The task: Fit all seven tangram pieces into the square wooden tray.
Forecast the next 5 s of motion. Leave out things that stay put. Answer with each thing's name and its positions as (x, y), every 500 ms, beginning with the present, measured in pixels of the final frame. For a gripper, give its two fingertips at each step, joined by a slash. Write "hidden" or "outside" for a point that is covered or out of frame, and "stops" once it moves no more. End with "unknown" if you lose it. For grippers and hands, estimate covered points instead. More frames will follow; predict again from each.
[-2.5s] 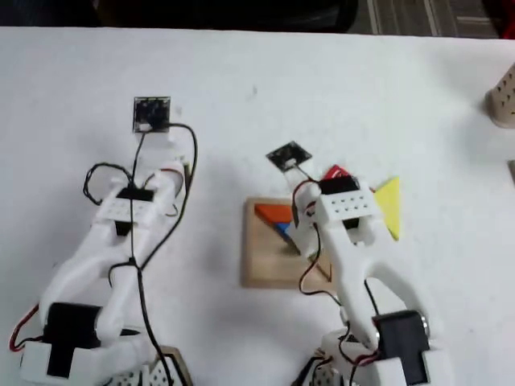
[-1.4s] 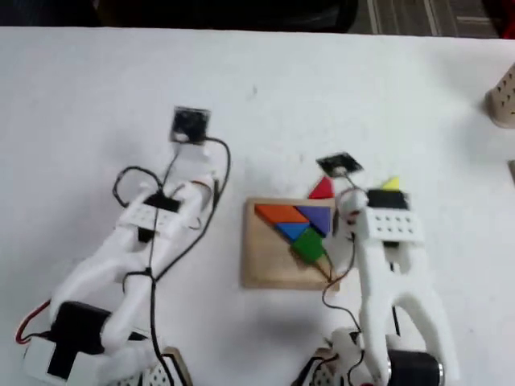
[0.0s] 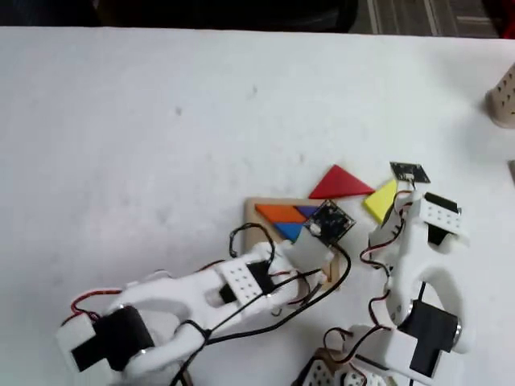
left gripper: (299, 261)/(306, 268) (293, 256)/(301, 263) (297, 253)/(305, 260) (301, 250)/(309, 257) (292, 249)/(300, 256) (275, 249)/(283, 256) (276, 244)/(284, 251) (278, 239)/(286, 246) (271, 228)/(280, 235) (234, 196)/(245, 199) (197, 163)/(208, 163)
right gripper: (389, 252)/(405, 253) (389, 252)/(405, 253) (389, 252)/(405, 253) (389, 252)/(405, 253) (389, 252)/(405, 253) (389, 252)/(405, 253) (390, 252)/(405, 253) (390, 252)/(405, 253) (390, 252)/(406, 253) (392, 239)/(410, 241) (383, 210)/(412, 215)

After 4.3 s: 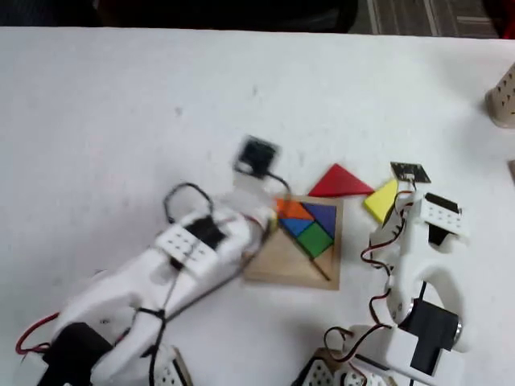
left gripper: (259, 216)/(270, 222) (197, 166)/(208, 166) (197, 159)/(208, 158) (197, 159)/(208, 158) (197, 159)/(208, 158) (197, 159)/(209, 159) (199, 161)/(209, 161) (199, 163)/(210, 164) stops
right gripper: (390, 252)/(406, 253) (395, 219)/(416, 222) (364, 196)/(405, 203) (365, 196)/(405, 201) (365, 198)/(405, 200) (362, 212)/(406, 207) (359, 222)/(406, 220) (357, 216)/(404, 217) (356, 211)/(402, 214) stops

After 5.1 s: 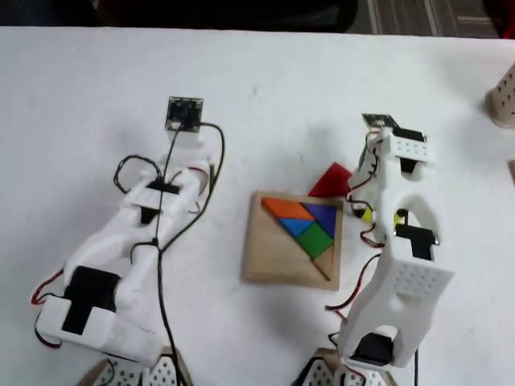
right gripper: (358, 211)/(402, 213) (357, 220)/(405, 218) (360, 223)/(404, 222) (358, 224)/(403, 221) (355, 211)/(402, 213) (355, 209)/(403, 208) (357, 211)/(402, 213) (358, 214)/(401, 217) (356, 207)/(398, 212) (355, 201)/(395, 207) (355, 198)/(395, 205)

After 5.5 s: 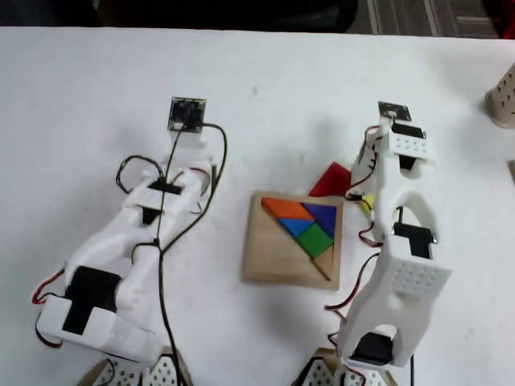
yellow triangle: (380, 207) (380, 207) (378, 211) (373, 226) (380, 226) (404, 234) (423, 245) hidden hidden hidden hidden
right gripper: (356, 197)/(395, 206) (356, 198)/(395, 207) (355, 203)/(392, 211) (356, 216)/(386, 225) (364, 215)/(393, 226) (391, 223)/(416, 235) (414, 237)/(437, 251) (425, 249)/(446, 266) (436, 262)/(455, 281) (442, 268)/(459, 288) (443, 269)/(460, 289)

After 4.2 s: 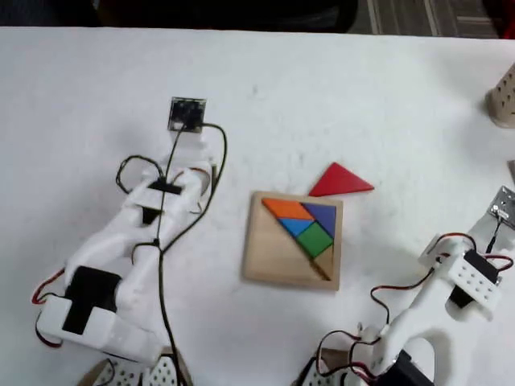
right gripper: (441, 267)/(459, 287) (442, 268)/(460, 288) (441, 266)/(458, 286) (431, 255)/(451, 273) (432, 258)/(452, 278) (429, 257)/(453, 285) (430, 261)/(462, 291) (430, 261)/(463, 291) (429, 253)/(465, 281) (434, 255)/(469, 283) (441, 261)/(473, 287)

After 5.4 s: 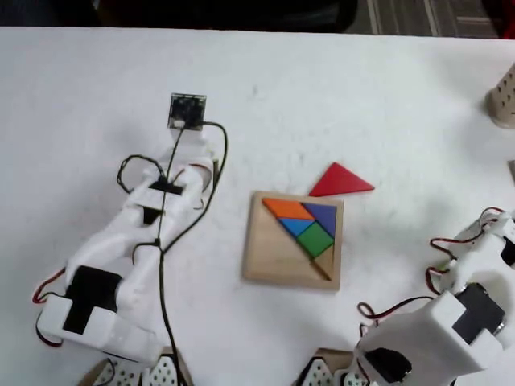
yellow triangle: hidden (464, 292) (455, 302) (453, 302) (450, 301) (450, 300) (450, 298) (450, 297) (450, 296) hidden hidden
right gripper: (447, 265)/(476, 291) (441, 260)/(472, 286) (437, 281)/(460, 309) (437, 282)/(460, 309) (436, 283)/(459, 309) (436, 283)/(459, 307) (437, 283)/(459, 305) (437, 283)/(459, 303) (437, 282)/(458, 303) (430, 268)/(451, 286) (417, 252)/(439, 267)

